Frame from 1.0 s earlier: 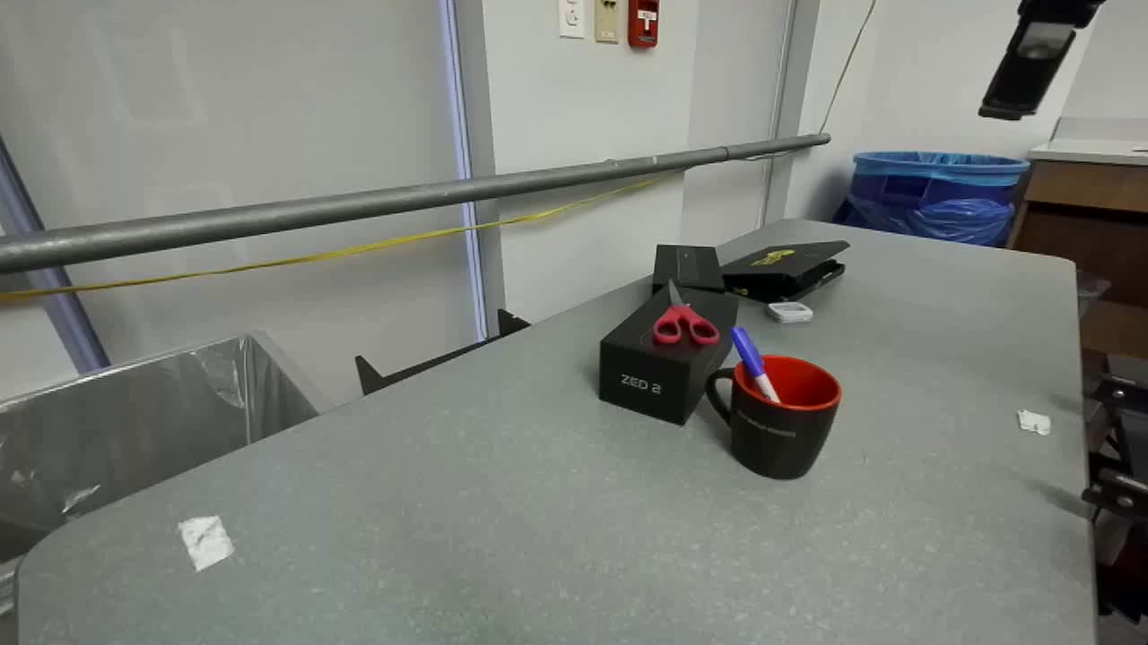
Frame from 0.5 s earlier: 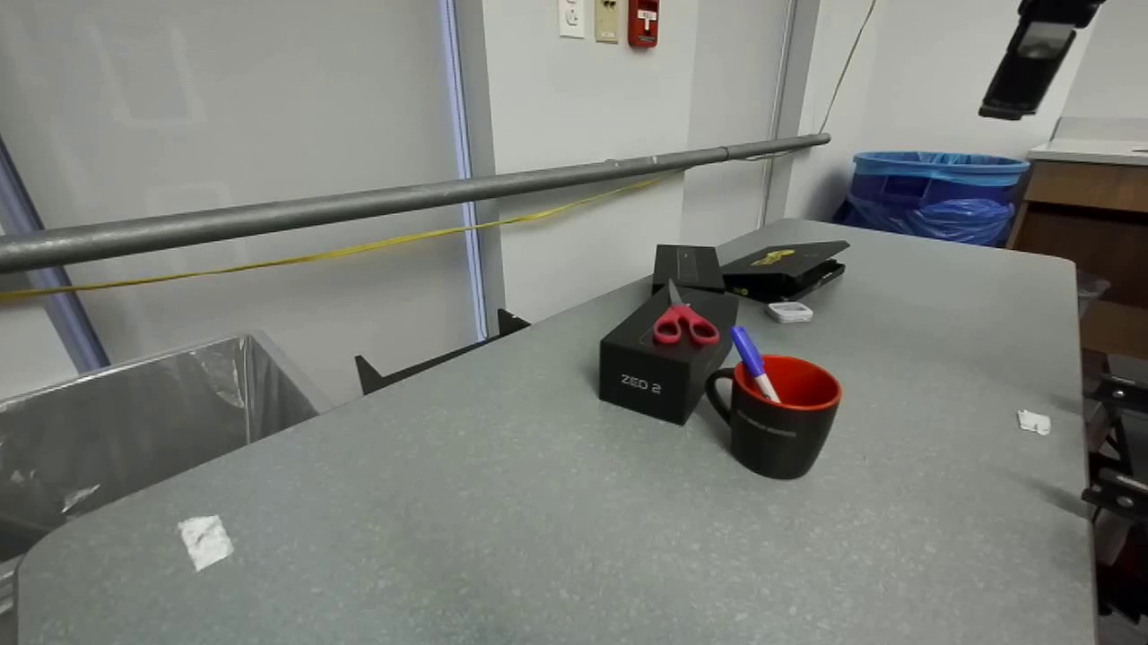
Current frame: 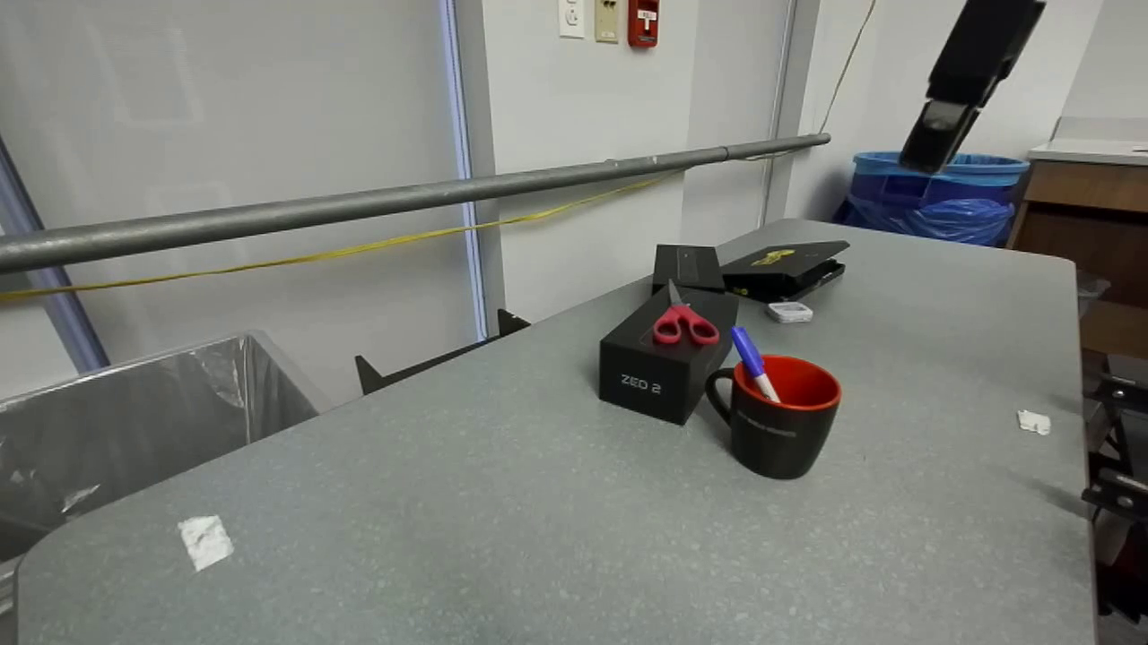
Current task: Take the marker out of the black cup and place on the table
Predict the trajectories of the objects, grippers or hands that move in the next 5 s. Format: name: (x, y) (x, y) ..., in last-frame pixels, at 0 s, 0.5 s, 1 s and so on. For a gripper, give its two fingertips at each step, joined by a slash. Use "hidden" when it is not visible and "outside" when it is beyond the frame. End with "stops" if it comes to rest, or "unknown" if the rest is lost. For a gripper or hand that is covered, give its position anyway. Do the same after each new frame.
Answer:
blue-capped marker: (768, 387) (768, 387) (768, 387) (768, 387) (768, 387) (767, 386) (763, 379) (759, 372) (782, 334) (832, 237) (858, 226)
gripper: (931, 155)/(918, 165) (846, 250)/(810, 276) (827, 267)/(787, 292) (818, 275)/(776, 305) (777, 304)/(728, 336) (742, 350)/(700, 378) (713, 368)/(701, 377) (706, 355)/(704, 357) (737, 290)/(734, 291) (795, 194)/(792, 193) (872, 163)/(869, 163)

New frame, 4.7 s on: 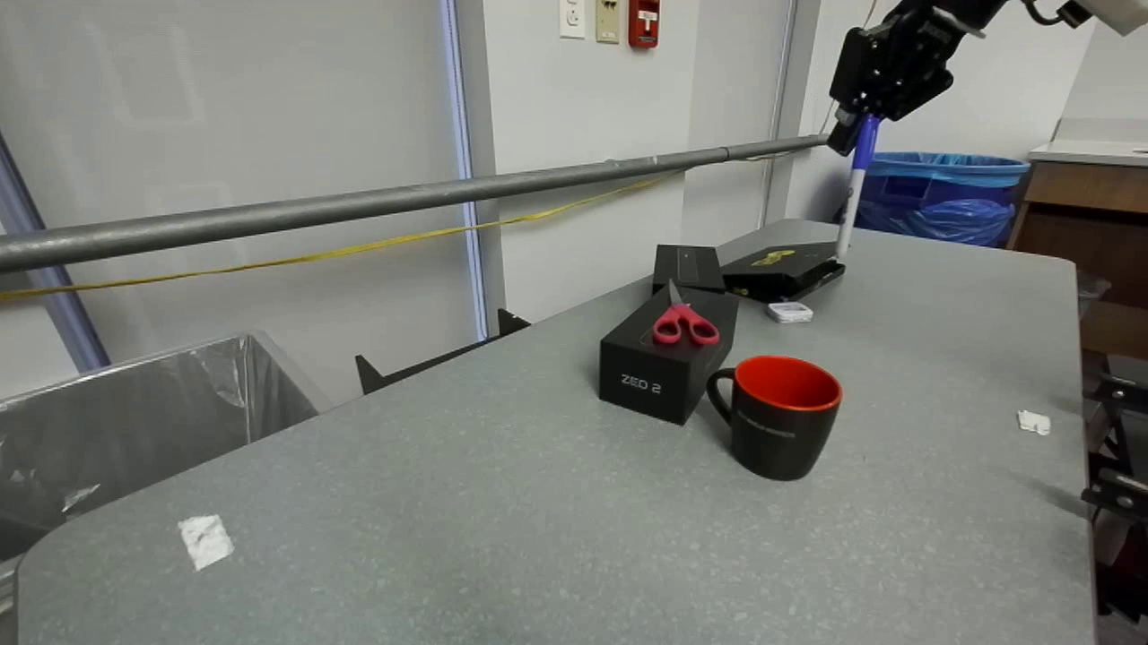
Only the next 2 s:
blue-capped marker: (856, 186) (860, 261) (864, 336) (854, 358) (845, 369)
gripper: (833, 150)/(830, 149) (874, 218)/(870, 217) (831, 317)/(827, 317) (808, 313)/(782, 317) (807, 289)/(754, 293)

